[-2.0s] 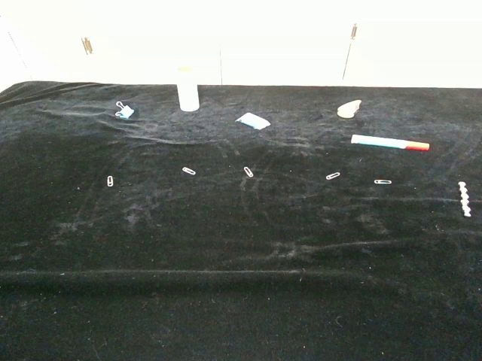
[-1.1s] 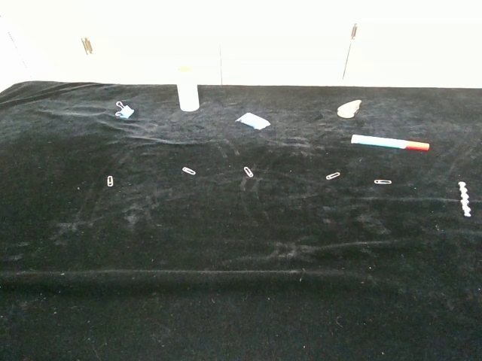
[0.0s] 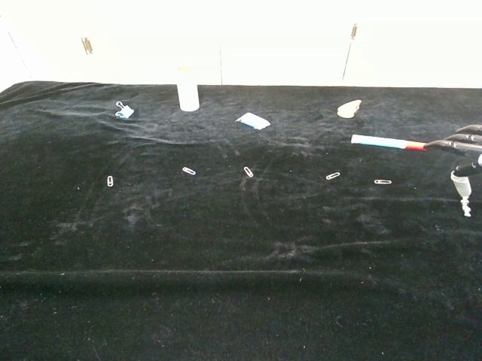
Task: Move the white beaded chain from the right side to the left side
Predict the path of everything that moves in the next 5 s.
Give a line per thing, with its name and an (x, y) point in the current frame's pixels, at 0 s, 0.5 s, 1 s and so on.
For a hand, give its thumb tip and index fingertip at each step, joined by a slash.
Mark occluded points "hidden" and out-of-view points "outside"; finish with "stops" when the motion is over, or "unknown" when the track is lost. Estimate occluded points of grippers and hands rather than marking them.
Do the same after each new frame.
white beaded chain: (465, 199) (464, 199) (464, 198) (465, 195) (457, 165) (402, 176) (375, 172) (332, 167) (280, 170) (251, 173) (238, 173)
metal paper clip: (383, 182) (383, 182) (383, 182) (383, 182) (383, 182) hidden hidden hidden (276, 168) (256, 171) (243, 170)
right robot hand: (480, 209)/(466, 196) (471, 210)/(451, 198) (465, 210)/(455, 202) (463, 207)/(461, 200) (451, 176)/(457, 170) (397, 185)/(401, 180) (369, 180)/(374, 174) (326, 174)/(332, 169) (274, 180)/(277, 175) (244, 182)/(247, 177) (231, 183)/(234, 177)

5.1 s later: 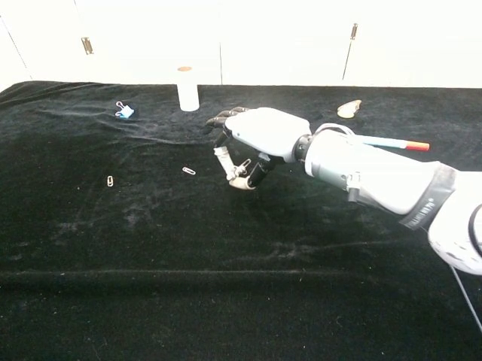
white beaded chain: (236, 173) (214, 211) (202, 221) (202, 223) (202, 223) (202, 223) (202, 223) (202, 223) (201, 222) (200, 220) (195, 216)
metal paper clip: (241, 170) (218, 205) (219, 210) (220, 210) (220, 210) (220, 210) (220, 210) (220, 210) (220, 210) (221, 212) (218, 215)
metal paper clip: (246, 163) (222, 198) (224, 202) (224, 202) (224, 202) (224, 202) (224, 202) (224, 202) (225, 202) (225, 205) (224, 210)
right robot hand: (230, 183)/(233, 178) (208, 223)/(211, 217) (215, 215)/(178, 191) (248, 184)/(193, 119) outside outside outside outside outside outside outside
left robot hand: outside outside outside outside outside (100, 246)/(101, 214) (169, 245)/(165, 216) (196, 243)/(192, 213) (203, 241)/(198, 209) (193, 233)/(188, 202) (176, 221)/(173, 191)

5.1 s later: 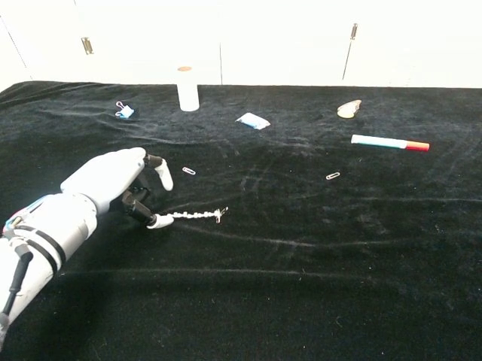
white beaded chain: (194, 215) (194, 215) (194, 215) (194, 215) (191, 213) (186, 206) (182, 202) (168, 189) (136, 165) (109, 157) (101, 166)
metal paper clip: (218, 216) (218, 216) (218, 216) (218, 216) (215, 211) (209, 207) (205, 206) (191, 195) (159, 171) (132, 163) (124, 171)
metal paper clip: (224, 211) (224, 211) (224, 211) (224, 211) (220, 206) (216, 202) (212, 201) (199, 191) (167, 167) (139, 158) (130, 167)
left robot hand: (172, 219)/(169, 189) (182, 220)/(183, 206) (191, 218)/(191, 205) (186, 219)/(185, 208) (181, 218)/(180, 211) (175, 210)/(173, 205) (172, 204)/(169, 199) (159, 191)/(156, 185) (127, 165)/(124, 160) (100, 158)/(97, 153) (92, 166)/(90, 161)

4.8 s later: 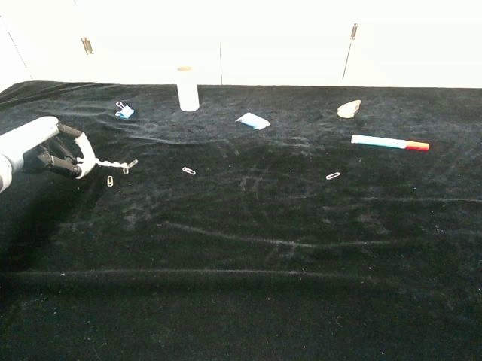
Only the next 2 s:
white beaded chain: (102, 163) (99, 171) (98, 165) (80, 199) (95, 215)
metal paper clip: (125, 168) (121, 175) (120, 169) (109, 205) (126, 221)
metal paper clip: (132, 164) (127, 171) (127, 165) (118, 200) (135, 216)
metal paper clip: (110, 181) (112, 180) (110, 171) (96, 208) (111, 222)
left robot hand: (93, 163)/(91, 159) (90, 170)/(87, 165) (88, 165)/(86, 160) (68, 199)/(66, 193) (83, 214)/(82, 208)

